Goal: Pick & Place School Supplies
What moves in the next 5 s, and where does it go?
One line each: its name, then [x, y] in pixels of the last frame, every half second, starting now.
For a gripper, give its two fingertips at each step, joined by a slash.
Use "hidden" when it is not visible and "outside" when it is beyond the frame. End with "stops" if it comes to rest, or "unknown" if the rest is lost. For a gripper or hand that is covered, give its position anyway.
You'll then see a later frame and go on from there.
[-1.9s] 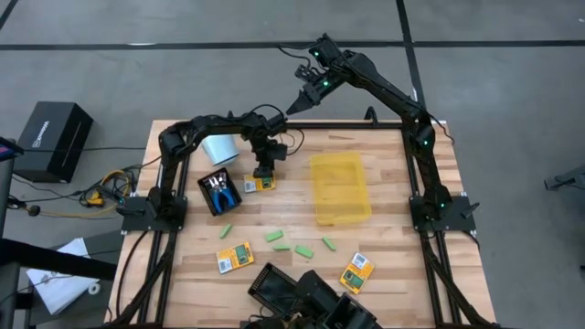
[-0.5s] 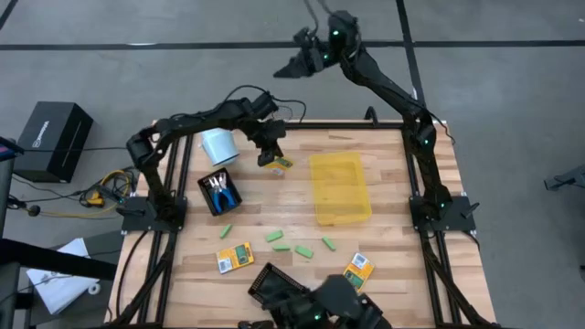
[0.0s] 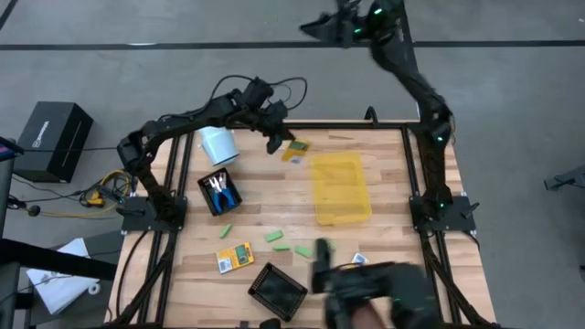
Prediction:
yellow crayon box: [295, 151] [322, 159] [337, 192] [339, 196] [333, 191] stops
robot's left gripper: [296, 138]/[296, 138] [319, 148]/[319, 148] [335, 181]/[335, 181] [341, 178]/[340, 181] [338, 150]/[337, 157] [280, 106]/[282, 112] [255, 110]/[256, 118] [240, 129]/[240, 136] [250, 145]/[250, 152] [272, 168]/[272, 176] [275, 181]/[274, 190]
robot's right gripper: [305, 30]/[302, 27] [353, 19]/[353, 15] [350, 25]/[350, 22] [350, 26]/[350, 22] [347, 32]/[347, 28] [322, 112]/[322, 106] [323, 166]/[326, 158] [335, 225]/[340, 220] [348, 284]/[354, 280] [351, 305]/[359, 297] [348, 287]/[356, 278]

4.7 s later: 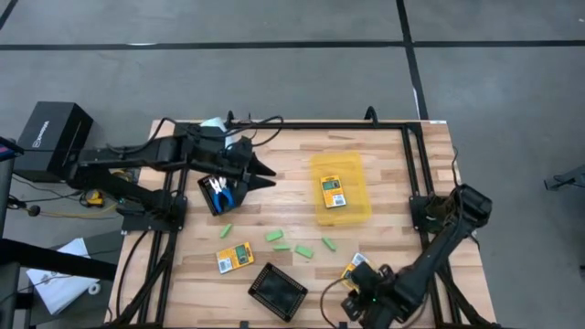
yellow crayon box: [356, 272] [356, 272] [356, 272] [356, 273] [355, 273] [350, 272] [346, 271] hidden hidden [335, 177] [334, 180]
robot's left gripper: [275, 175]/[275, 184] [273, 186]/[272, 195] [272, 189]/[270, 199] [273, 188]/[271, 198] [272, 189]/[270, 199] [273, 196]/[270, 205] [272, 192]/[270, 202] [253, 171]/[251, 180] [260, 167]/[260, 176] [271, 165]/[271, 174] [271, 157]/[271, 166]
robot's right gripper: [350, 294]/[360, 285] [348, 295]/[356, 286] [347, 293]/[356, 284] [346, 292]/[352, 286] [344, 291]/[352, 283] [347, 285]/[352, 281] [345, 282]/[345, 282] [334, 258]/[334, 258] [334, 198]/[334, 198] [334, 173]/[334, 173] [338, 171]/[342, 169]

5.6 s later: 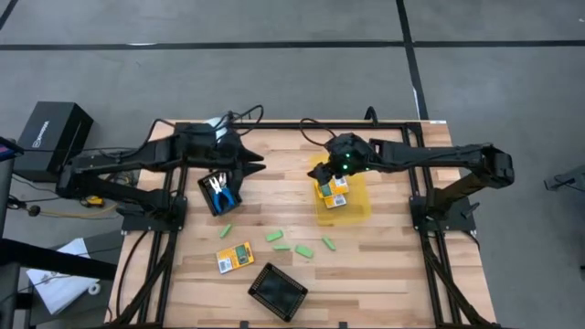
yellow crayon box: [235, 258] [235, 258] [235, 258] [235, 258] [235, 258] [235, 258] [235, 258] [234, 263] [251, 250] [286, 215] [316, 195]
robot's left gripper: [263, 159]/[265, 167] [249, 186]/[253, 191] [245, 223]/[247, 229] [248, 243]/[246, 249] [250, 241]/[247, 247] [251, 241]/[247, 247] [250, 244]/[246, 249] [244, 252]/[243, 253] [253, 245]/[253, 245] [281, 194]/[281, 194] [309, 173]/[309, 173]
robot's right gripper: [308, 175]/[316, 170] [302, 191]/[307, 185] [295, 205]/[298, 199] [293, 205]/[295, 200] [290, 203]/[293, 198] [289, 199]/[291, 195] [288, 198]/[289, 194] [288, 196]/[289, 191] [285, 178]/[286, 175] [284, 122]/[285, 116] [293, 92]/[294, 85]

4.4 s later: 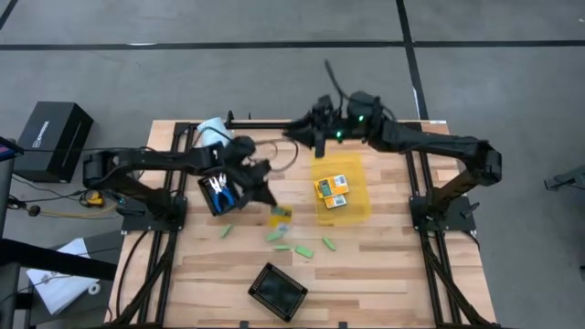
yellow crayon box: [281, 219] [310, 199] [329, 190] stops
robot's left gripper: [277, 204]/[277, 204] [301, 176]/[301, 176] [326, 181]/[326, 181] [329, 177]/[328, 179] [329, 168]/[328, 174] [288, 118]/[284, 126] [226, 110]/[226, 119] [205, 119]/[206, 127] [221, 136]/[223, 144] stops
robot's right gripper: [282, 132]/[283, 126] [292, 95]/[293, 87] [293, 93]/[294, 85] [292, 95]/[293, 88] [293, 98]/[294, 90] [312, 137]/[310, 127] [294, 210]/[293, 200] [287, 241]/[286, 232] [284, 247]/[283, 238] [285, 254]/[284, 247] [282, 247]/[282, 244]

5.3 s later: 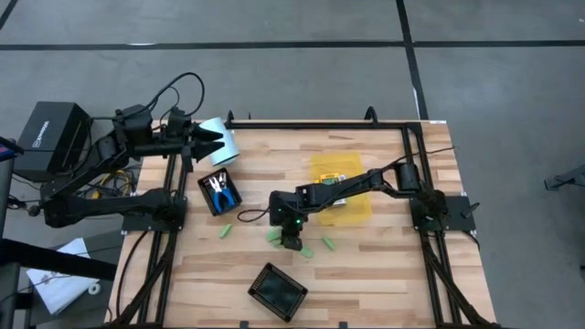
green eraser: [281, 243] [268, 238] [268, 259] [268, 280] [272, 281] [275, 286] stops
robot's left gripper: [223, 136]/[225, 143] [224, 135]/[225, 143] [223, 134]/[225, 142] [224, 133]/[226, 142] [224, 133]/[226, 141] [231, 142]/[234, 150] [238, 176]/[242, 183] [230, 207]/[236, 213] [218, 230]/[226, 234] stops
robot's right gripper: [282, 244]/[282, 243] [270, 239]/[270, 239] [272, 270]/[272, 270] [270, 279]/[270, 279] [272, 283]/[270, 275] [258, 250]/[255, 242] [259, 203]/[256, 196] [267, 176]/[265, 169] [268, 180]/[265, 173] [269, 185]/[265, 177] [269, 188]/[265, 181]

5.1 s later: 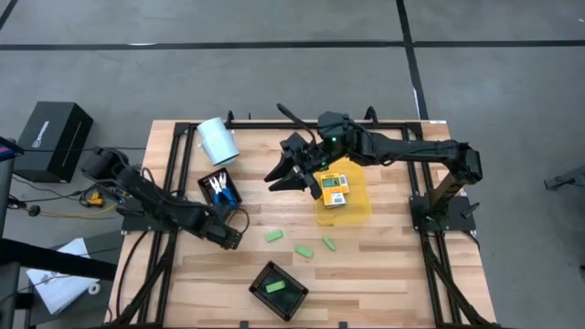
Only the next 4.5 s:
green eraser: hidden hidden [256, 240] [257, 260] [264, 281] [271, 292] stops
robot's left gripper: [222, 233]/[229, 236] [232, 235]/[233, 236] [255, 244]/[256, 245] [255, 267]/[255, 268] [265, 285]/[265, 286] [268, 288]/[269, 292] [275, 276]/[276, 284] [282, 193]/[282, 199] [247, 154]/[246, 160] [249, 161]/[248, 167]
robot's right gripper: [269, 189]/[265, 182] [269, 189]/[265, 182] [269, 189]/[265, 182] [269, 185]/[265, 178] [269, 181]/[265, 174] [269, 182]/[265, 175] [269, 180]/[266, 173] [299, 180]/[301, 173] [319, 231]/[323, 225] [324, 239]/[329, 234]

